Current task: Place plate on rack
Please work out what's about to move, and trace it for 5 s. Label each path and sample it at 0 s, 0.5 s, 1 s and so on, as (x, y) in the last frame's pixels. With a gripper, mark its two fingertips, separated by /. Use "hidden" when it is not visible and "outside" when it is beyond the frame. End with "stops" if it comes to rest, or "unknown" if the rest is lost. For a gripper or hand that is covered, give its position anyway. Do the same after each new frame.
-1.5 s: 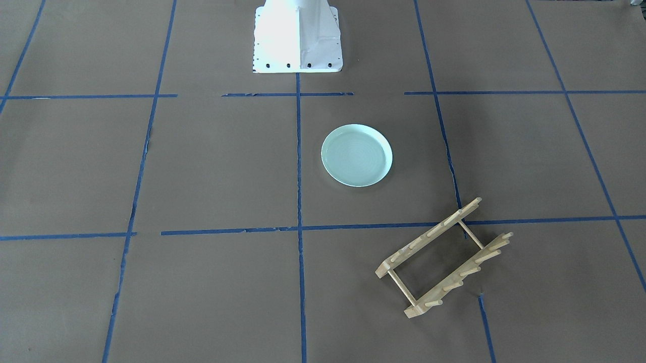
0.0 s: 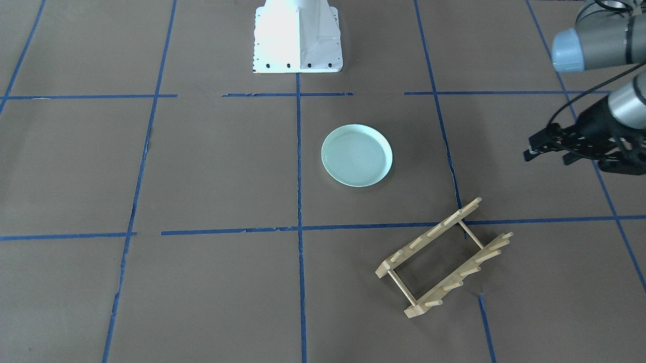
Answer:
pale green plate: (356, 155) (356, 155) (356, 155) (356, 155) (356, 155) (353, 159) (348, 166) (344, 172) (367, 192) (405, 218) (442, 245)
robot's left gripper: (563, 162)/(527, 158) (433, 157)/(396, 156) (366, 160)/(331, 168) (350, 161)/(318, 173) (343, 160)/(318, 170) (330, 163)/(325, 165) (315, 164)/(315, 164) (306, 157)/(305, 157) (351, 182)/(350, 182) (407, 209)/(407, 209) (439, 223)/(438, 223)

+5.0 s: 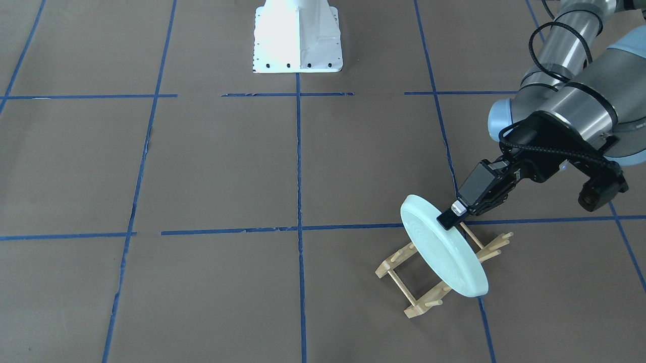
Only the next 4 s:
pale green plate: (444, 246) (444, 256) (444, 265) (443, 272) (437, 271) (431, 271) stops
robot's left gripper: (440, 225)/(439, 224) (455, 248)/(454, 248) (455, 259)/(454, 259) (438, 261)/(437, 260) (433, 263)/(432, 262) (442, 255)/(426, 255) (497, 227)/(464, 230) (611, 200)/(565, 194) outside

